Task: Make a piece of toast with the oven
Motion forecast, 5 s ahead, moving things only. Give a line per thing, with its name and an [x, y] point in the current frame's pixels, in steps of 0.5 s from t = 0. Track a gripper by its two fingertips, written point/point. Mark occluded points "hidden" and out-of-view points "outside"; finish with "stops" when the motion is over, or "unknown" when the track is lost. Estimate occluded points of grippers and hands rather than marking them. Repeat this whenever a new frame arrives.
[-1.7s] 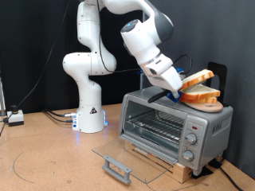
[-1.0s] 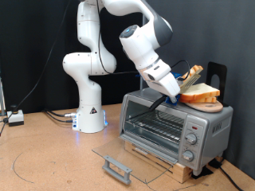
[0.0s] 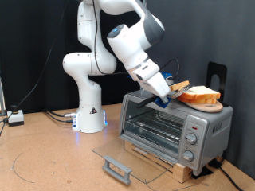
black spatula with blue grip block: [164, 99] [149, 95] [134, 91] [129, 85] [132, 77] [132, 74] [131, 72] [129, 71] [117, 73] [112, 75] [115, 78]
gripper: [165, 101]/[160, 99] [152, 100]/[148, 97] [135, 96]/[132, 93] [126, 89]/[123, 86] [137, 75]/[130, 72] [139, 79]/[131, 76] [143, 79]/[135, 77] [130, 73]/[125, 70] [124, 74]/[121, 70] [100, 80]/[100, 75] [102, 81]/[101, 76]

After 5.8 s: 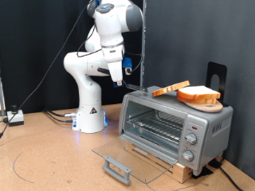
slice of white bread: [171, 88] [173, 88] [175, 87] [179, 86] [182, 84] [182, 83] [183, 83] [184, 86] [191, 86] [197, 86] [201, 84]
black spatula with blue grip block: [121, 81] [129, 83] [137, 84] [144, 81] [149, 78] [149, 76] [149, 74] [152, 78] [158, 79] [165, 81] [168, 82]
gripper: [120, 83]/[120, 78] [119, 88]/[120, 82] [137, 86]/[135, 82] [144, 84]/[142, 80] [145, 76]/[143, 73] [145, 72]/[143, 70] [148, 73]/[146, 73] [150, 78]/[149, 78] [156, 82]/[155, 82] [163, 81]/[161, 81] [169, 82]/[167, 82]

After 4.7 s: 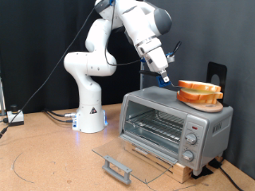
slice of white bread: [200, 86] [202, 83] [199, 83] [196, 79] [185, 78] [163, 80] [140, 80] [135, 83] [132, 105] [135, 113] [140, 115]
black spatula with blue grip block: [168, 81] [169, 82] [167, 85] [163, 81] [152, 79] [131, 79] [109, 79] [103, 82] [100, 102] [103, 112] [110, 115]
gripper: [166, 81]/[164, 81] [168, 83]/[167, 83] [165, 86]/[165, 85] [162, 82]/[162, 81] [152, 80]/[152, 78] [130, 79]/[132, 78] [106, 80]/[111, 80] [100, 84]/[104, 83] [96, 105]/[99, 102] [102, 115]/[100, 112] [110, 118]/[106, 115]

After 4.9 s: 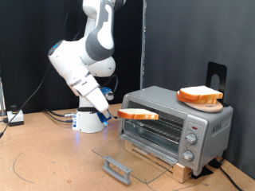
slice of white bread: [138, 114] [149, 116] [157, 119] [155, 122] [155, 123] [159, 121] [166, 115] [164, 120] [163, 123] stops
black spatula with blue grip block: [108, 115] [121, 116] [132, 117] [130, 117] [127, 118] [131, 116] [140, 111] [131, 116] [117, 119] [113, 113] [119, 98]
gripper: [107, 116]/[104, 113] [125, 120]/[120, 117] [133, 118]/[126, 116] [130, 120]/[124, 117] [124, 121]/[119, 118] [131, 118]/[125, 116] [140, 113]/[134, 111] [130, 118]/[125, 115] [116, 121]/[112, 118] [111, 117]/[109, 114] [113, 95]/[111, 93]

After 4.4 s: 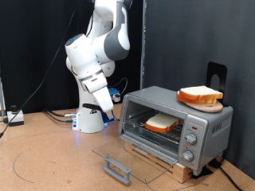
black spatula with blue grip block: [112, 115] [118, 101] [125, 87] [131, 73] [141, 76] [152, 79] [162, 83] [162, 85] [162, 86] stops
gripper: [111, 118]/[108, 114] [113, 100]/[111, 98] [113, 85]/[110, 84] [134, 73]/[127, 73] [150, 69]/[142, 70] [161, 71]/[153, 70] [167, 82]/[159, 80] [169, 86]/[160, 83] [173, 67]/[160, 67] [164, 73]/[153, 72] [148, 79]/[140, 75]

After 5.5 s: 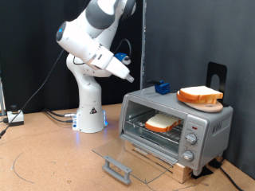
glass oven door with gray handle: [133, 160] [133, 160] [133, 160] [133, 160] [133, 160] [133, 160] [133, 160] [133, 160] [133, 160] [133, 158] [133, 152]
gripper: [132, 80]/[124, 77] [125, 90]/[123, 83] [103, 109]/[113, 99] [94, 117]/[106, 101] [92, 121]/[104, 102] [88, 132]/[100, 114] [74, 143]/[86, 123] [66, 154]/[78, 134] [83, 158]/[93, 138] [98, 155]/[106, 136] [96, 141]/[102, 121]

